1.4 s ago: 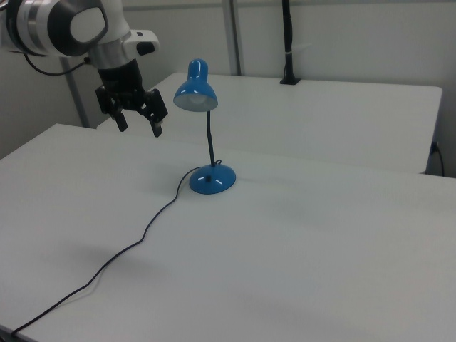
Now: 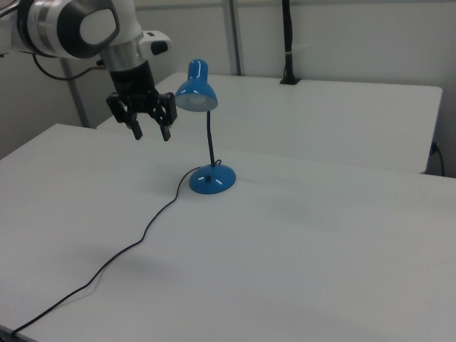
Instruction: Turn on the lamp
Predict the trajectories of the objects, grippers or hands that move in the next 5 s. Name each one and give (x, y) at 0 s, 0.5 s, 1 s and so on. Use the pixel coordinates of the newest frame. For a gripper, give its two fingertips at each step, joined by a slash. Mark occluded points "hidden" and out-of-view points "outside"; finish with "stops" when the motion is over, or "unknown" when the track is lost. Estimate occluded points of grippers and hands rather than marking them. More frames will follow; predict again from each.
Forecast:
gripper: (168, 138)/(141, 137) (167, 149)/(166, 149) (195, 151)/(194, 151) (213, 165)/(213, 165) (212, 169)/(212, 169) (206, 168)/(206, 168) (205, 174)/(205, 174) (207, 171)/(207, 171) (207, 171)/(207, 171) (209, 172)/(209, 172) (211, 174)/(210, 174)

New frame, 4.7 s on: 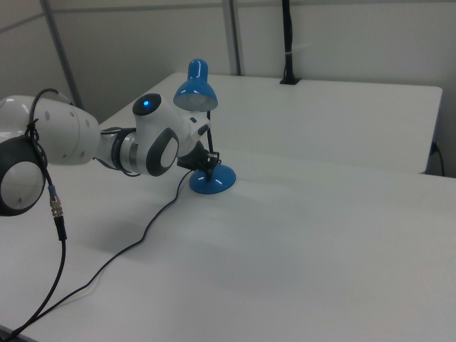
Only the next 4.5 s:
gripper: (211, 173)/(211, 173) (210, 174)/(210, 174) (209, 176)/(209, 176) (207, 176)/(207, 176) (208, 175)/(208, 175) (209, 173)/(209, 173) (204, 175)/(203, 175) (184, 172)/(175, 172) (164, 147)/(132, 143) (161, 137)/(130, 132)

